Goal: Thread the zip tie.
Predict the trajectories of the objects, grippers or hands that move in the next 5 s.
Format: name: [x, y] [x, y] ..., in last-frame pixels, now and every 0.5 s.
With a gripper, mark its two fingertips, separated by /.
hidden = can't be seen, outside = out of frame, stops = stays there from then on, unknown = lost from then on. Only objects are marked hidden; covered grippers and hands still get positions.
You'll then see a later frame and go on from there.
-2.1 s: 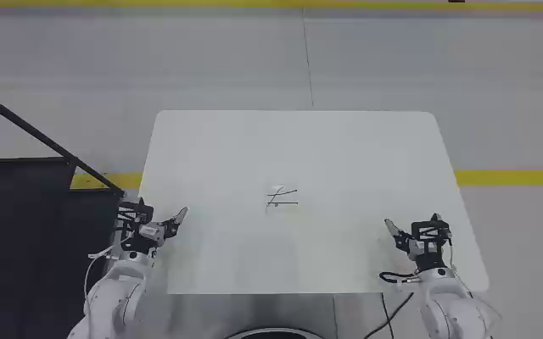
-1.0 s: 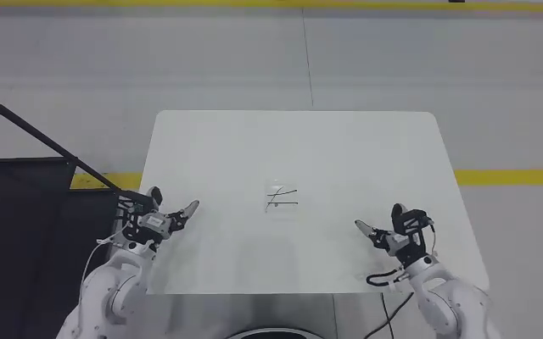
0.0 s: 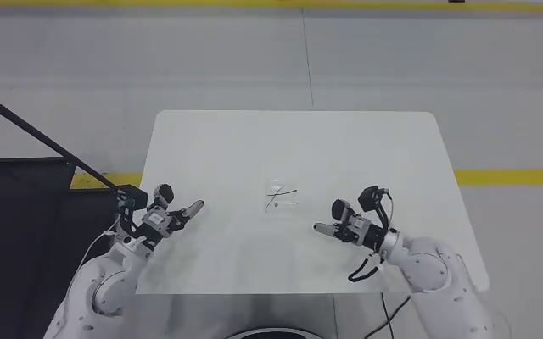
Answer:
black zip tie: [283, 203] [283, 203] [283, 203] [283, 203] [283, 203] [283, 203] [288, 200] [298, 213] [304, 237] [298, 243] [286, 241]
robot's left gripper: [166, 186]/[204, 204] [166, 187]/[203, 205] [166, 187]/[203, 205] [166, 187]/[203, 205] [166, 187]/[203, 205] [166, 187]/[203, 205] [166, 187]/[203, 205] [165, 180]/[202, 200] [206, 191]/[227, 241] [213, 192]/[232, 245] [244, 193]/[254, 247]
robot's right gripper: [315, 229]/[334, 205] [302, 213]/[313, 202] [295, 205]/[306, 200] [293, 201]/[302, 199] [294, 200]/[298, 199] [293, 201]/[297, 200] [298, 198]/[298, 198] [312, 208]/[312, 208] [312, 242]/[312, 241] [311, 241]/[311, 241] [293, 247]/[293, 246]

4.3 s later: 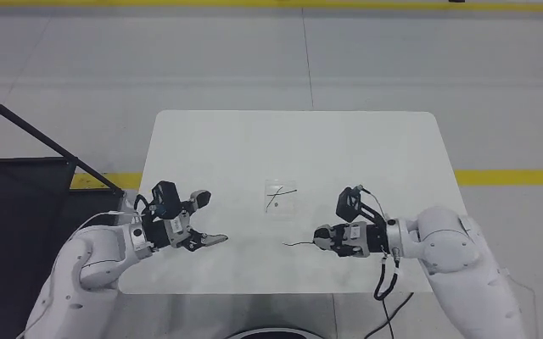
black zip tie: [303, 243] [291, 242] [278, 240] [270, 238] [266, 237] [265, 236] [263, 236] [260, 220] [257, 204] [259, 203] [253, 197]
robot's left gripper: [207, 190]/[227, 241] [236, 193]/[248, 246] [255, 198]/[261, 255] [260, 209]/[263, 256] [266, 220]/[267, 247] [268, 229]/[268, 240] [268, 236]/[268, 237] [263, 225]/[263, 225] [259, 202]/[259, 203] [260, 201]/[260, 202] [254, 195]/[254, 195]
robot's right gripper: [312, 241]/[312, 241] [299, 247]/[299, 247] [286, 239]/[286, 238] [277, 232]/[277, 232] [273, 232]/[273, 232] [272, 233]/[272, 232] [271, 232]/[271, 232] [268, 236]/[277, 213] [281, 246]/[284, 200] [281, 252]/[285, 204] [263, 247]/[267, 204]

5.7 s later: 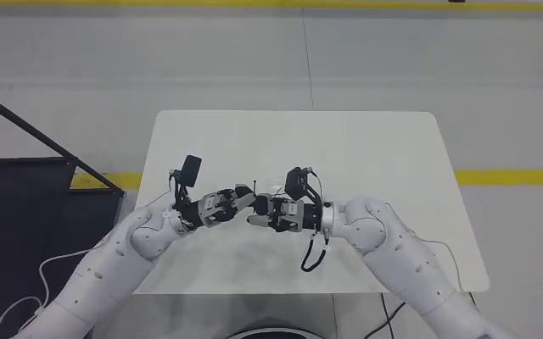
black zip tie: [255, 197] [255, 196] [255, 196] [259, 194] [264, 198] [262, 206] stops
robot's left gripper: [256, 193]/[256, 194] [256, 193]/[256, 193] [256, 193]/[256, 193] [251, 180]/[253, 203] [246, 179]/[247, 217] [248, 180]/[249, 216] [257, 187]/[259, 210] [262, 194]/[263, 202] [262, 193]/[263, 205] [264, 197]/[264, 202] [263, 197]/[263, 200]
robot's right gripper: [248, 223]/[254, 202] [250, 218]/[253, 206] [251, 212]/[251, 212] [256, 210]/[256, 210] [265, 220]/[265, 219] [263, 226]/[263, 225] stops

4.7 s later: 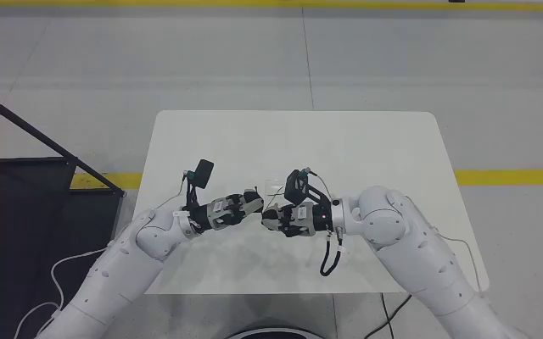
black zip tie: [260, 205] [260, 205] [260, 205] [256, 202] [252, 199] [249, 197] stops
robot's left gripper: [264, 198]/[264, 201] [263, 197]/[263, 200] [263, 196]/[263, 199] [263, 197]/[263, 198] [258, 192]/[258, 193] [251, 190]/[251, 190] stops
robot's right gripper: [261, 223]/[261, 222] [261, 223]/[261, 223] [261, 224]/[261, 223] [260, 224]/[261, 224] [262, 230]/[268, 209] [281, 234]/[294, 193] [281, 234]/[294, 193] [281, 234]/[294, 193] [281, 234]/[294, 193] [281, 233]/[294, 194] [283, 209]/[303, 191]

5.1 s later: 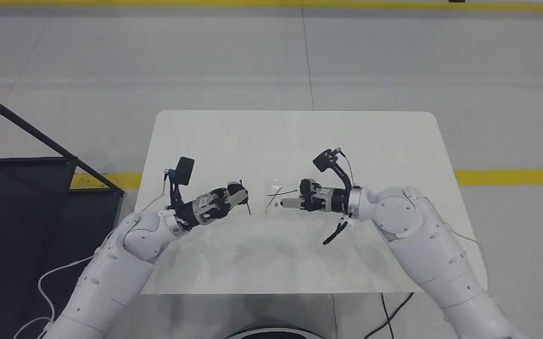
black zip tie: [246, 197] [246, 197] [246, 197] [246, 197] [246, 197] [246, 197] [249, 192] [251, 188] [255, 188] [258, 190] [261, 192]
black zip tie: [283, 193] [283, 193] [283, 193] [283, 193] [281, 192] [284, 188] [293, 188] [303, 187] [300, 189] [294, 192] [284, 194]
robot's left gripper: [248, 190]/[248, 190] [248, 190]/[248, 190] [248, 190]/[248, 190] [248, 190]/[248, 190] [248, 190]/[248, 190] [248, 190]/[248, 190] [250, 185]/[250, 185] [253, 181]/[254, 181] [255, 181]/[255, 181] [261, 186]/[261, 186] [263, 188]/[263, 189]
robot's right gripper: [282, 204]/[302, 187] [281, 201]/[305, 187] [285, 192]/[302, 188] [291, 190]/[298, 189] [292, 188]/[293, 188] [295, 185]/[295, 185] [306, 178]/[306, 178] [319, 188]/[320, 188] [319, 188]/[320, 188] [310, 194]/[310, 194] [300, 195]/[301, 195]

